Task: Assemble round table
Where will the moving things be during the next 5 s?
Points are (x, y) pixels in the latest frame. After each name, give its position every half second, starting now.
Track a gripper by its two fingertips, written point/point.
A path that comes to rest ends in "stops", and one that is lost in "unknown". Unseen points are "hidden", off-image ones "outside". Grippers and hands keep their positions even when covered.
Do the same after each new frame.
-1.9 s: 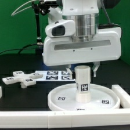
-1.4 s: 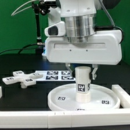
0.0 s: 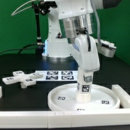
gripper: (84, 77)/(88, 81) (81, 76)/(89, 82) (75, 78)/(92, 81) (73, 78)/(96, 78) (72, 80)/(96, 76) (74, 81)/(95, 75) (77, 82)/(90, 74) (85, 83)/(88, 74) (91, 82)/(85, 74) (92, 83)/(80, 74) (88, 81)/(81, 76)

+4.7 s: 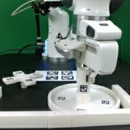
gripper: (91, 83)/(80, 75) (88, 81)/(82, 76) (84, 82)/(83, 76) (80, 81)/(85, 76) (78, 80)/(88, 76) (77, 80)/(91, 77) (76, 79)/(91, 78) (76, 79)/(91, 80) (78, 78)/(90, 80) (81, 77)/(88, 81) (84, 77)/(85, 82)

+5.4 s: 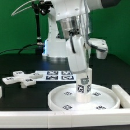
gripper: (86, 76)/(85, 82) (84, 76)/(93, 81) (82, 77)/(97, 80) (78, 73)/(96, 73) (74, 71)/(93, 70) (64, 72)/(85, 70) (57, 72)/(78, 70) (45, 70)/(65, 69) (33, 69)/(53, 69) (26, 69)/(46, 69) (13, 70)/(33, 71)

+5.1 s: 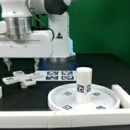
white cross-shaped table base: (23, 79) (23, 79) (23, 79) (23, 79) (24, 78) (26, 77) (35, 73) (45, 69) (57, 61) (71, 53) (78, 52)
gripper: (13, 71)/(32, 71) (13, 72)/(32, 73) (13, 74)/(32, 75) (14, 76)/(33, 76) (15, 77)/(33, 77) (15, 78)/(33, 78) (18, 78)/(31, 78) (36, 72)/(49, 72) (55, 57)/(70, 56) (57, 55)/(72, 54) (69, 53)/(87, 51)

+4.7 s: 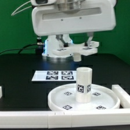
white cross-shaped table base: (76, 50) (80, 53) (83, 56) (83, 59) (83, 59) (83, 59) (83, 61) (83, 64) (82, 66) stops
gripper: (67, 50)/(84, 49) (69, 53)/(87, 52) (75, 56)/(92, 55) (75, 59)/(92, 58) (75, 59)/(92, 58) (73, 59)/(90, 57) (74, 61)/(91, 59) (74, 65)/(91, 63) (73, 66)/(90, 64) stops

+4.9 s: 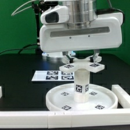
white cross-shaped table base: (82, 66) (82, 66) (81, 66) (81, 66) (84, 66) (85, 66) stops
gripper: (73, 66)/(90, 64) (73, 66)/(90, 65) (73, 65)/(90, 65) (74, 65)/(90, 65) (78, 65)/(91, 66) (80, 64)/(90, 67) (83, 64)/(87, 68) (87, 64)/(83, 68) (89, 64)/(80, 68) (91, 55)/(81, 59) (89, 56)/(84, 60)

